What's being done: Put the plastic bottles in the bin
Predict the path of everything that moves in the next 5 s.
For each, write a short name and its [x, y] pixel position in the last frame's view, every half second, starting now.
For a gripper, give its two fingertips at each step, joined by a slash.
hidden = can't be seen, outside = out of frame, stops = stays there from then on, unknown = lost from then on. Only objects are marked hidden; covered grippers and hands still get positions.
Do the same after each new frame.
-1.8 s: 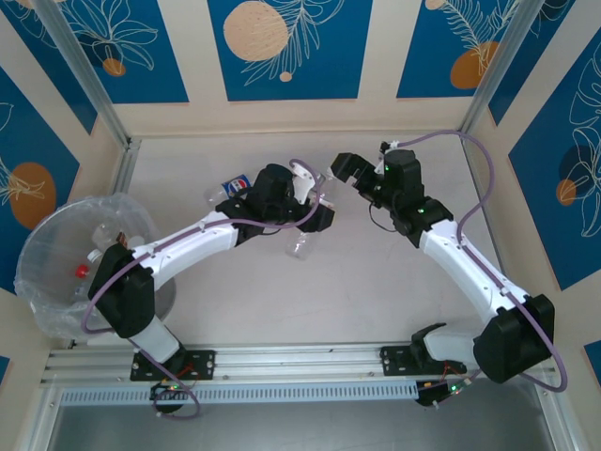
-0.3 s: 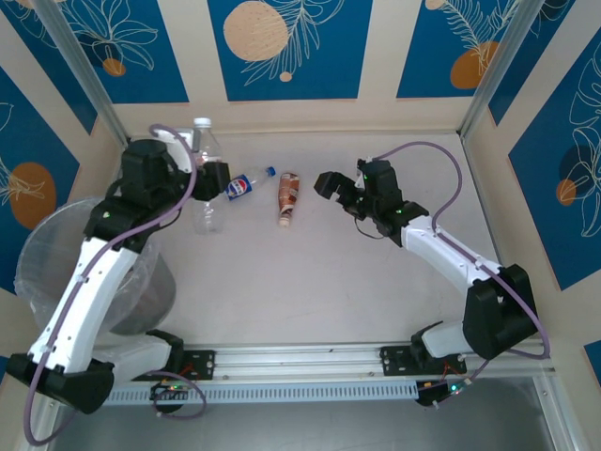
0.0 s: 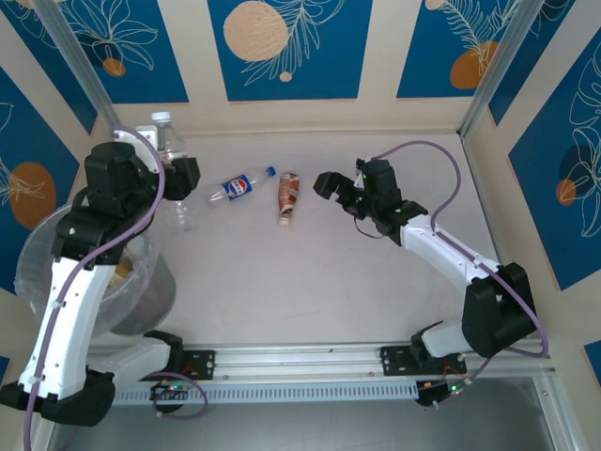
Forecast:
clear bottle with white cap: [174, 174] [114, 179] [92, 192] [100, 209] hidden hidden hidden hidden [111, 252] stops
robot's left gripper: [163, 164]/[188, 162] [105, 169]/[134, 162] [76, 184]/[108, 175] [86, 206]/[115, 196] [86, 210]/[131, 193] [102, 206]/[145, 190] [71, 233]/[103, 203] [94, 229]/[118, 200] [101, 218]/[126, 191] [132, 200]/[155, 181] [162, 195]/[187, 182]
robot's right gripper: [321, 181]/[344, 197] [318, 180]/[342, 196] [317, 181]/[340, 197] [316, 181]/[339, 196] [313, 179]/[336, 195] [312, 180]/[335, 196] [312, 184]/[336, 199] [311, 185]/[336, 199] [295, 189]/[319, 199] [284, 212]/[304, 217] [285, 217]/[302, 219]

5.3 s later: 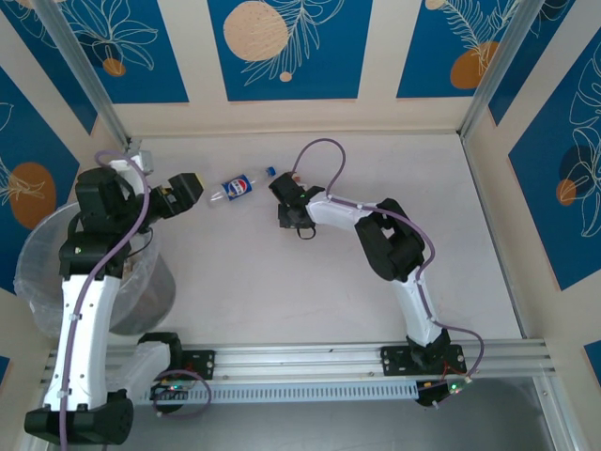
brown coffee bottle: [289, 197] [293, 194] [287, 180] [273, 180] [261, 180] [254, 180] [255, 182] [249, 183] [214, 188] [161, 200] hidden
robot's left gripper: [172, 191]/[199, 180] [192, 185]/[220, 178] [224, 179]/[251, 175] [249, 177]/[273, 173] [257, 173]/[277, 171] [261, 172]/[277, 171] [259, 172]/[274, 171] [258, 173]/[272, 172] [224, 172]/[241, 171] [144, 183]/[167, 178] [72, 212]/[101, 201]
robot's right gripper: [290, 217]/[300, 218] [295, 216]/[304, 216] [288, 208]/[297, 208] [270, 211]/[277, 209] [258, 212]/[263, 209] [258, 212]/[263, 209] [257, 214]/[265, 209] [260, 211]/[274, 204] [289, 193]/[314, 186] [313, 189]/[340, 194] [307, 189]/[333, 194]

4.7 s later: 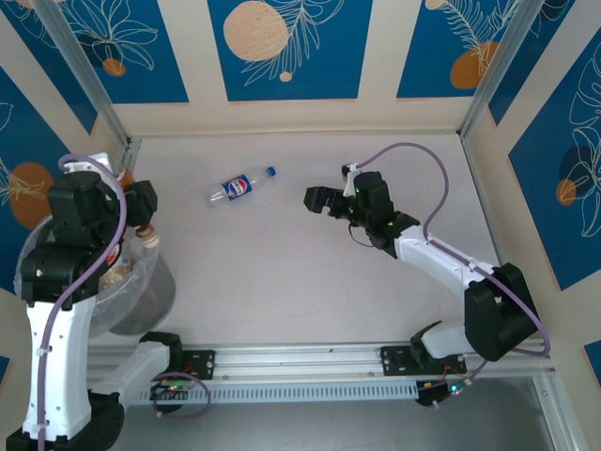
brown coffee bottle: [134, 207] hidden [62, 241] hidden hidden hidden hidden hidden hidden hidden hidden
robot's left gripper: [114, 195]/[140, 188] [40, 225]/[72, 211] [35, 241]/[64, 229] [44, 241]/[88, 223] [66, 231]/[111, 210] [133, 176]/[171, 164] [235, 158]/[272, 166] [242, 157]/[276, 163] [215, 161]/[246, 161] [220, 176]/[248, 172] [233, 190]/[261, 186]
robot's right gripper: [310, 190]/[337, 195] [306, 190]/[332, 195] [306, 192]/[332, 198] [307, 194]/[333, 200] [307, 195]/[333, 201] [310, 196]/[336, 203] [324, 202]/[352, 210] [329, 204]/[357, 212] [335, 206]/[363, 215] stops

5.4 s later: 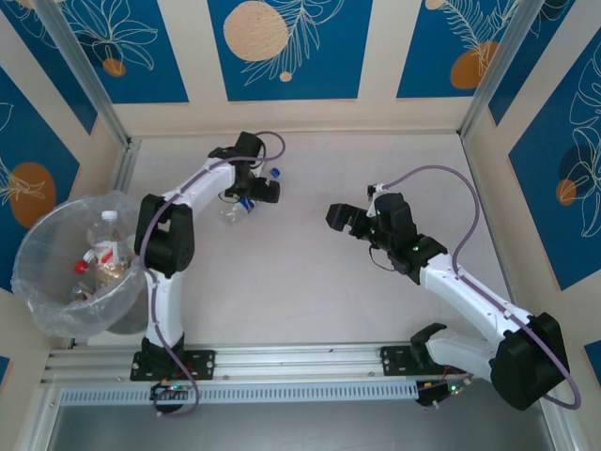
Pepsi bottle with blue cap: [250, 197] [254, 194] [256, 194] [254, 190] [251, 186] [248, 182] [241, 173] [223, 155] [109, 162] [56, 204] [58, 225]
robot's left gripper: [242, 192]/[272, 197] [238, 195]/[266, 205] [245, 198]/[268, 206] [247, 199]/[265, 204] [247, 191]/[261, 194] [247, 190]/[259, 192] [248, 186]/[260, 188] [213, 167]/[229, 169] [104, 181]/[127, 178] [47, 222]/[71, 216] [49, 240]/[74, 231]
robot's right gripper: [335, 208]/[362, 217] [335, 208]/[362, 217] [332, 210]/[360, 219] [332, 210]/[359, 219] [331, 210]/[358, 219] [330, 210]/[357, 219] [329, 210]/[356, 219] [322, 200]/[347, 208] [313, 197]/[338, 206] stops

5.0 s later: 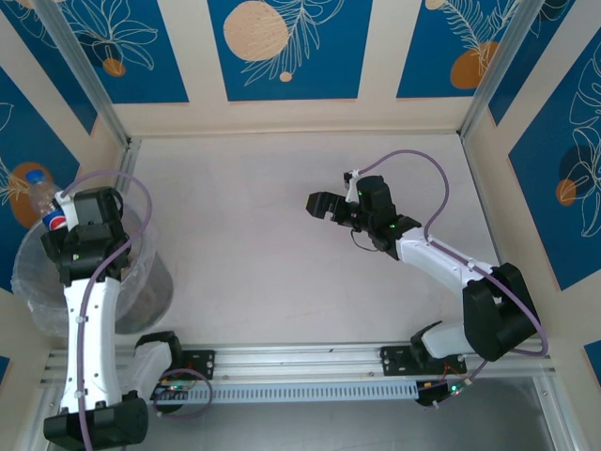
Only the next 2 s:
Pepsi bottle with blue cap: [58, 225] hidden [69, 258] stops
robot's left gripper: [49, 241]/[74, 231] [16, 232]/[64, 211] [99, 187]/[148, 179] [188, 185]/[226, 193] [174, 215]/[209, 219]
robot's right gripper: [312, 198]/[336, 206] [313, 197]/[338, 205] [328, 190]/[354, 199] [372, 191]/[403, 200] [395, 214]/[427, 222]

